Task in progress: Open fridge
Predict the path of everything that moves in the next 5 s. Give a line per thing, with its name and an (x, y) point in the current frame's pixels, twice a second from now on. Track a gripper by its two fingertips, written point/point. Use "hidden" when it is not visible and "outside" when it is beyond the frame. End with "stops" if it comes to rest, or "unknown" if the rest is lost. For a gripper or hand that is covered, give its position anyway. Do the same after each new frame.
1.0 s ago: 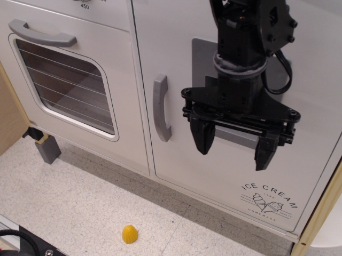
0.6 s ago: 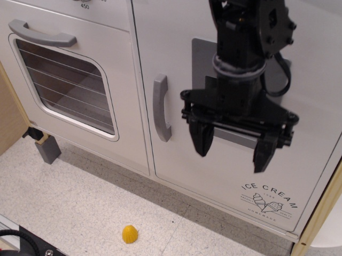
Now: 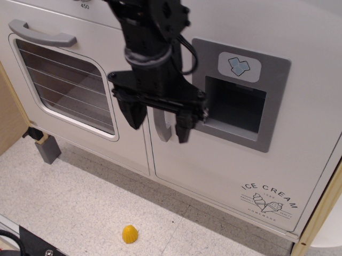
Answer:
white toy fridge door: (237, 100) (237, 100) (237, 100) (237, 100) (235, 102) (230, 106) (224, 111) (226, 109) (229, 105) stops
black robot gripper: (136, 129)/(183, 142) (130, 120)/(166, 131) (137, 115)/(164, 124) (143, 111)/(161, 116) (138, 116)/(152, 120) (113, 132)/(134, 140) (89, 149)/(115, 161) (33, 107)/(74, 109) (3, 59)/(51, 49) (38, 45)/(84, 33) (63, 49)/(108, 37)

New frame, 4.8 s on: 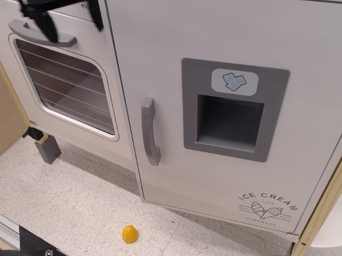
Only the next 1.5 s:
white toy fridge door: (229, 105) (228, 106) (222, 115) (219, 128)
black robot gripper: (55, 42)/(100, 30) (75, 58)/(120, 47) (68, 78)/(116, 68) (74, 79)/(123, 73)

